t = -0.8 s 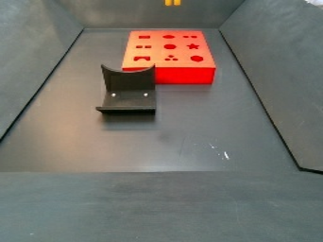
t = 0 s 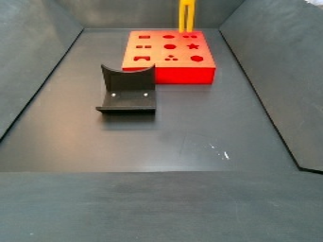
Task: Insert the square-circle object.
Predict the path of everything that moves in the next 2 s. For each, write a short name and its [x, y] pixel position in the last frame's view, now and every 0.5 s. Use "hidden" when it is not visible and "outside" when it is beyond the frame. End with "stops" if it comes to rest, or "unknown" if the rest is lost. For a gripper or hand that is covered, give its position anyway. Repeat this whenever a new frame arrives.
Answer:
yellow two-pronged peg: [187, 12] [190, 16] [191, 17] [192, 19] [193, 20]

